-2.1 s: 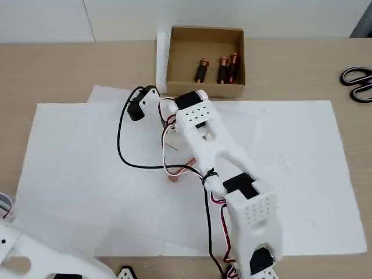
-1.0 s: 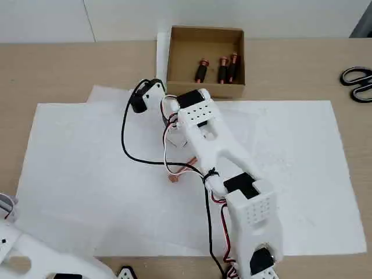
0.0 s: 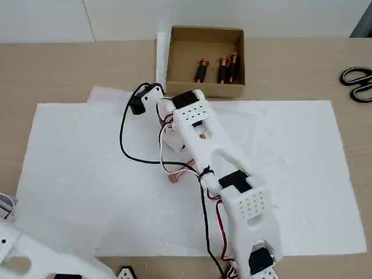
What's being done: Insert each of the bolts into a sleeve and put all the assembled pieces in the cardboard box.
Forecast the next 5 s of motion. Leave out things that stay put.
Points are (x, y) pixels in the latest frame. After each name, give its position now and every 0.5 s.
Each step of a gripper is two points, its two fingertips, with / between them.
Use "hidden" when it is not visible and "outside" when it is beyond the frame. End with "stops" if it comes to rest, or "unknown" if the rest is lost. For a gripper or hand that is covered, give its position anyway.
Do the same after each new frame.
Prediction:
black sleeve: hidden hidden hidden (241, 144) (236, 149) (234, 150) (233, 149) (231, 148) (235, 146) (251, 113) (289, 138)
left gripper: (17, 201)/(1, 208) (49, 192)/(29, 198) (75, 184)/(52, 189) (77, 180)/(53, 185) (77, 179)/(53, 185) (74, 180)/(52, 185) (74, 180)/(52, 185) (74, 180)/(52, 185) (74, 180)/(52, 185) (76, 177)/(53, 183) (129, 150)/(104, 148)
right gripper: (185, 140)/(194, 133) (208, 124)/(218, 119) (228, 118)/(239, 115) (234, 146)/(246, 142) (228, 149)/(243, 146) (226, 149)/(245, 146) (223, 148)/(243, 145) (224, 148)/(238, 145) (229, 146)/(240, 144) (245, 113)/(257, 113) (282, 137)/(296, 139)

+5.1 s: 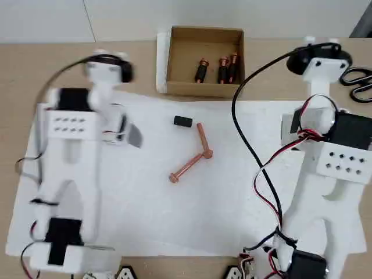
copper bolt: (185, 168) (185, 168) (185, 168) (185, 168) (188, 171) (188, 171) (189, 171) (189, 170) (177, 155) (163, 146) (156, 152)
black sleeve: (297, 143) (296, 148) (296, 148) (296, 148) (296, 148) (295, 151) stops
left gripper: (140, 145)/(115, 141) (177, 180)/(159, 166) (187, 176)/(171, 162) (185, 181)/(173, 166) (188, 177)/(181, 170) (188, 178)/(181, 171) (188, 179)/(181, 171) (188, 180)/(181, 171) (169, 162)/(166, 153) (151, 150)/(151, 141) (144, 154)/(145, 146)
right gripper: (290, 142)/(304, 144) (289, 146)/(303, 149) (289, 146)/(303, 149) (289, 146)/(303, 149) (289, 146)/(303, 149) (288, 150)/(302, 152) stops

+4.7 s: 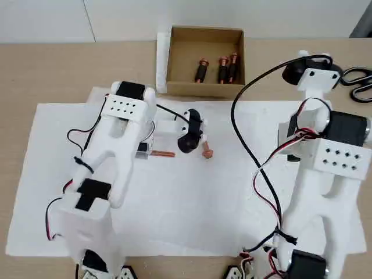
copper bolt: (155, 153) (157, 152) (157, 152) (157, 152) (157, 152) (157, 152) (157, 152) (153, 153) (146, 156) (139, 158) (137, 162)
black sleeve: (295, 153) (295, 153) (295, 153) (295, 152) (289, 150) stops
left gripper: (144, 156)/(144, 148) (144, 154)/(146, 145) (146, 113)/(136, 105) (152, 121)/(141, 117) (157, 142)/(144, 146) (156, 149)/(143, 159) (152, 147)/(141, 161) (149, 148)/(140, 159) (147, 150)/(138, 155) (144, 152)/(137, 151) (144, 155)/(137, 152)
right gripper: (288, 152)/(302, 154) (288, 152)/(302, 154) (288, 152)/(302, 154) (288, 151)/(302, 153) (282, 149)/(296, 151) stops

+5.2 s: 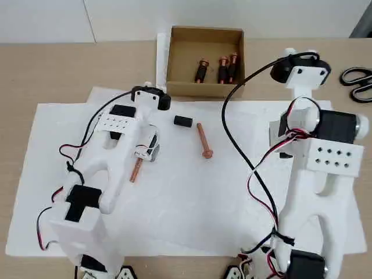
copper bolt: (138, 164) (139, 163) (146, 159) (142, 138) (139, 118) (135, 98) (141, 98) (166, 104) (181, 67) (169, 85) (167, 96)
black sleeve: (287, 149) (287, 149) (287, 149) hidden hidden hidden (240, 144) (224, 139) (208, 139) (207, 145) (207, 145)
left gripper: (145, 157)/(138, 154) (146, 156)/(139, 152) (154, 151)/(147, 147) (149, 130)/(141, 128) (144, 110)/(135, 109) (139, 90)/(130, 91) (145, 91)/(135, 91) (171, 95)/(161, 95) (188, 59)/(176, 58) (176, 81)/(162, 79) (174, 91)/(160, 89)
right gripper: (280, 148)/(294, 150) (280, 148)/(294, 150) (280, 148)/(294, 150) (266, 150)/(280, 150) (253, 152)/(267, 150) (240, 155)/(254, 150) (233, 143)/(248, 140) (215, 135)/(229, 130) (199, 135)/(213, 128) (198, 141)/(212, 134) (198, 141)/(212, 134)

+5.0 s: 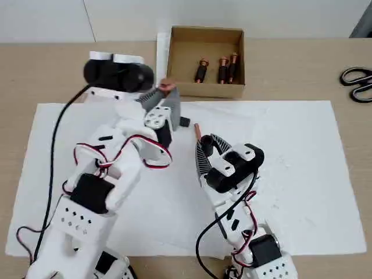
copper bolt: (167, 96) (177, 108) (187, 120) (187, 124) (185, 125) (186, 125) (186, 126) (187, 129) (189, 136) (192, 146) (195, 153)
black sleeve: (207, 145) (204, 149) (200, 154) (199, 155) (199, 155) (199, 155) (198, 155) (196, 156) stops
assembled bolt with black sleeve: (202, 71) (204, 72) (206, 72) (210, 73) stops
left gripper: (174, 91)/(160, 89) (183, 103)/(170, 101) (193, 115)/(180, 113) (194, 119)/(181, 117) (192, 120)/(178, 117) (194, 120)/(180, 117) (194, 121)/(180, 118) (194, 124)/(180, 121) (196, 132)/(183, 129) (201, 142)/(185, 137) (193, 140)/(169, 133)
right gripper: (198, 141)/(212, 134) (195, 145)/(209, 138) (192, 149)/(205, 143) (191, 151)/(203, 144) (191, 151)/(203, 144) (191, 151)/(203, 144) (190, 151)/(203, 144) (188, 152)/(201, 145) stops

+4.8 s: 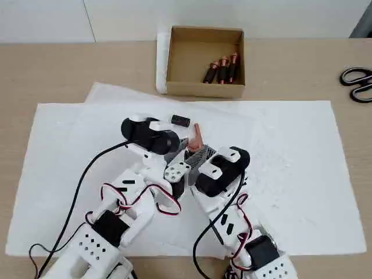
left gripper: (206, 147)/(187, 139) (173, 130)/(142, 123) (132, 136)/(102, 136) (92, 142)/(62, 149) (77, 145)/(47, 155) (78, 147)/(47, 156) stops
right gripper: (188, 153)/(202, 145) (186, 153)/(201, 145) (209, 99)/(224, 93) (233, 46)/(247, 41) (230, 34)/(243, 30) (211, 50)/(223, 46) (195, 63)/(208, 59) (193, 56)/(213, 50) (191, 32)/(213, 26) (192, 53)/(214, 46) (192, 82)/(213, 74)

